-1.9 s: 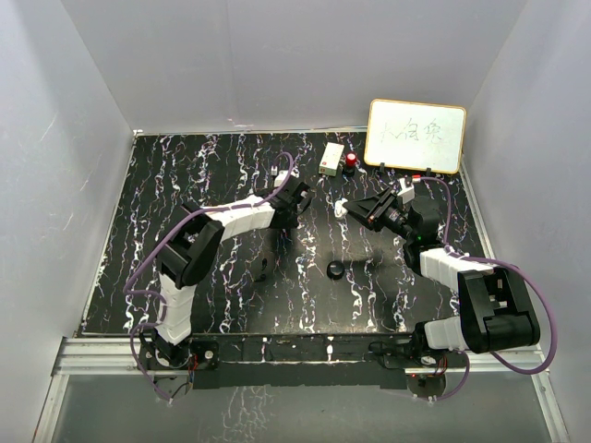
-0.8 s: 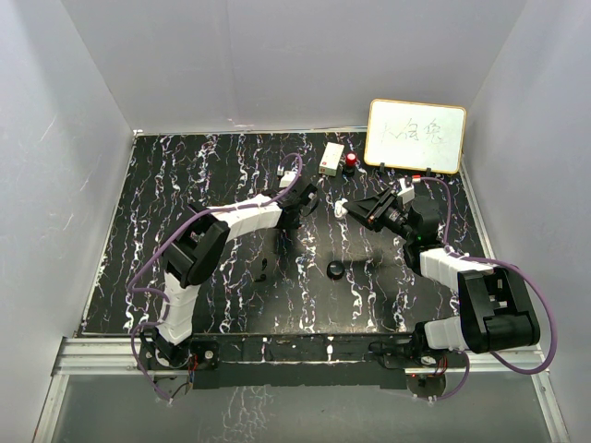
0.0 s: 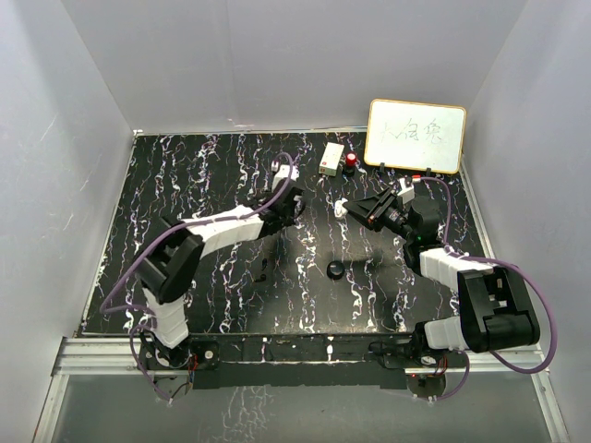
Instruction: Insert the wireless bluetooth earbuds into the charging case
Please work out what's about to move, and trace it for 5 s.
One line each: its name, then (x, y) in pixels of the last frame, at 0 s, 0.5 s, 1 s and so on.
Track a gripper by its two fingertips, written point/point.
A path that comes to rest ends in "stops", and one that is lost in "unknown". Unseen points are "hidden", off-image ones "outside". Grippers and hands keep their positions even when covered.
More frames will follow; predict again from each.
white charging case: (341, 209) (349, 204) (372, 196) (388, 193) (389, 194) (390, 195) (390, 195) (389, 197) (388, 200) (372, 205) (346, 211)
white earbud: hidden (343, 206) (343, 206) hidden hidden hidden hidden hidden hidden hidden (319, 182)
robot's left gripper: (281, 214)/(285, 214) (303, 180)/(304, 180) (299, 181)/(312, 184) (331, 195)/(348, 199) (332, 203)/(348, 208) (332, 203)/(345, 208) (337, 201)/(346, 205) (340, 202)/(344, 204) (336, 205)/(339, 206) (326, 187)/(330, 187) (312, 187)/(316, 187)
robot's right gripper: (344, 204)/(345, 207) (342, 204)/(343, 207) (377, 191)/(378, 195) (395, 189)/(396, 193) (395, 189)/(396, 193) (394, 191)/(395, 194) (394, 190)/(395, 193) (393, 191)/(394, 195) (393, 193)/(393, 197) (383, 199)/(384, 203) (350, 207)/(351, 210)

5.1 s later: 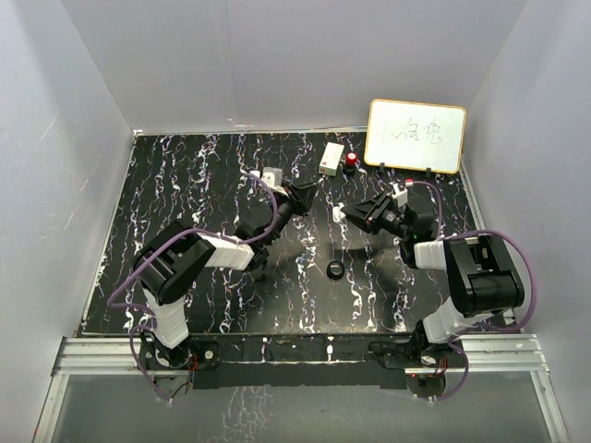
white charging case: (339, 213) (334, 211) (333, 206) (333, 203) (333, 200) (334, 199) (335, 199) stops
white earbud: (319, 182) (323, 185) (329, 187) (332, 189) (334, 191) (336, 194) (338, 194) stops
white earbud: (306, 241) (306, 241) (306, 241) (306, 241) (306, 241) (306, 241) (306, 241) (306, 241) (301, 241) (290, 240) (289, 238)
robot's left gripper: (314, 183)/(317, 184) (318, 193)/(320, 194) (329, 187)/(331, 189) (334, 182)/(336, 184) (334, 181)/(336, 183) (331, 175)/(334, 177) (302, 209)/(304, 211) (295, 211)/(298, 212) (294, 226)/(297, 226) (291, 235)/(294, 235) (282, 233)/(290, 234)
robot's right gripper: (343, 209)/(343, 212) (338, 206)/(338, 209) (337, 201)/(336, 204) (337, 202)/(335, 207) (338, 196)/(336, 201) (339, 193)/(336, 197) (341, 197)/(339, 201) (342, 187)/(342, 190) (342, 193)/(342, 196) stops

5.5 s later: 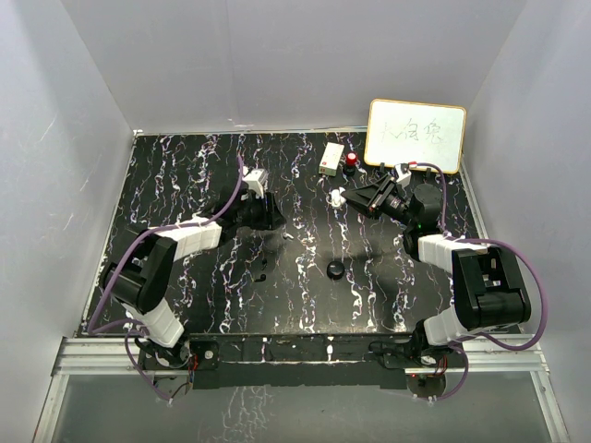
white charging case: (338, 197) (338, 197) (338, 197) (338, 198) (339, 199) (339, 199) (339, 199) (339, 201) (338, 208) (334, 210) (330, 209)
white earbud: (341, 192) (341, 193) (341, 193) (341, 194) (341, 195) (342, 195) (342, 195) (342, 196) (341, 204) (337, 206) (332, 205)
robot's left gripper: (275, 220)/(285, 221) (279, 230)/(292, 233) (274, 232)/(287, 235) (276, 232)/(287, 236) (279, 231)/(288, 234) (281, 231)/(288, 234) (281, 233)/(287, 235) (282, 233)/(285, 234) (286, 215)/(289, 217) (294, 188)/(297, 191) (305, 185)/(308, 188)
robot's right gripper: (342, 193)/(343, 196) (342, 194)/(343, 197) (342, 194)/(343, 197) (342, 194)/(343, 197) (343, 196)/(344, 199) (343, 196)/(344, 199) (343, 195)/(344, 198) (344, 196)/(344, 199) (342, 203)/(343, 207) (338, 204)/(339, 208) (333, 205)/(334, 208)

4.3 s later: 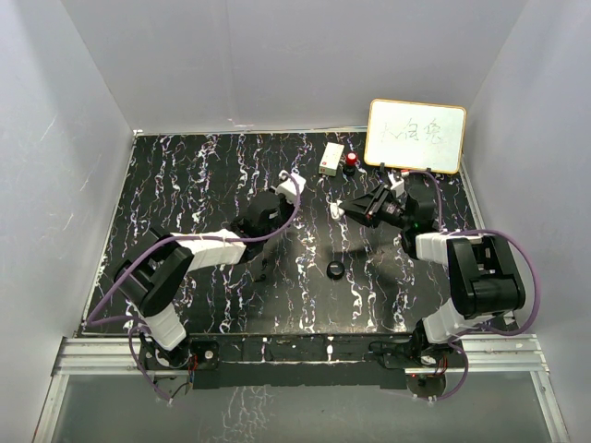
white charging case: (336, 210) (332, 210) (330, 207) (329, 200) (329, 196) stops
white earbud: (339, 206) (334, 206) (332, 203) (331, 198) (331, 193) stops
robot's left gripper: (290, 198)/(294, 200) (301, 184)/(304, 187) (310, 184)/(313, 187) (318, 184)/(321, 188) stops
robot's right gripper: (340, 205)/(341, 208) (334, 204)/(335, 208) (333, 202)/(334, 206) (332, 197)/(333, 201) (333, 192)/(333, 196) stops

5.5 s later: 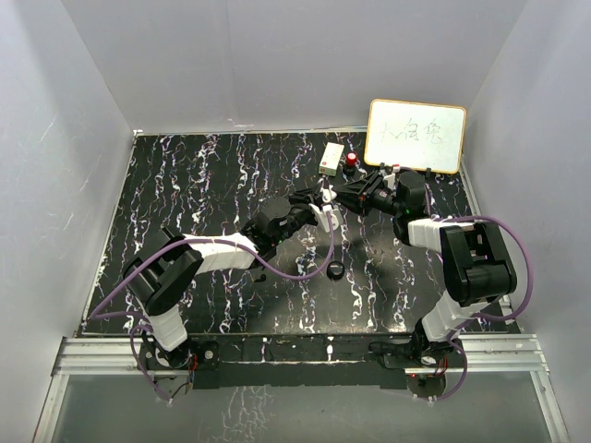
robot's left gripper: (321, 188)/(323, 191) (322, 187)/(323, 191) (321, 188)/(323, 192) (321, 188)/(323, 192) (320, 188)/(323, 192) (321, 188)/(324, 193) (320, 187)/(324, 194) (319, 190)/(323, 199) (301, 187)/(310, 198) (281, 168)/(300, 179) (289, 177)/(315, 189)

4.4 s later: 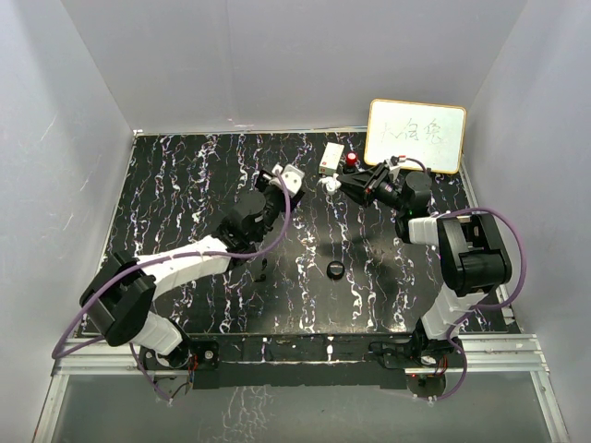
robot's left gripper: (281, 169)/(298, 180) (287, 175)/(314, 187) (295, 183)/(322, 196) (296, 178)/(323, 191) (294, 178)/(320, 191) (296, 176)/(322, 189) (296, 173)/(322, 186) (296, 175)/(322, 188) (275, 188)/(304, 198) (289, 195)/(317, 206) (298, 192)/(326, 207)

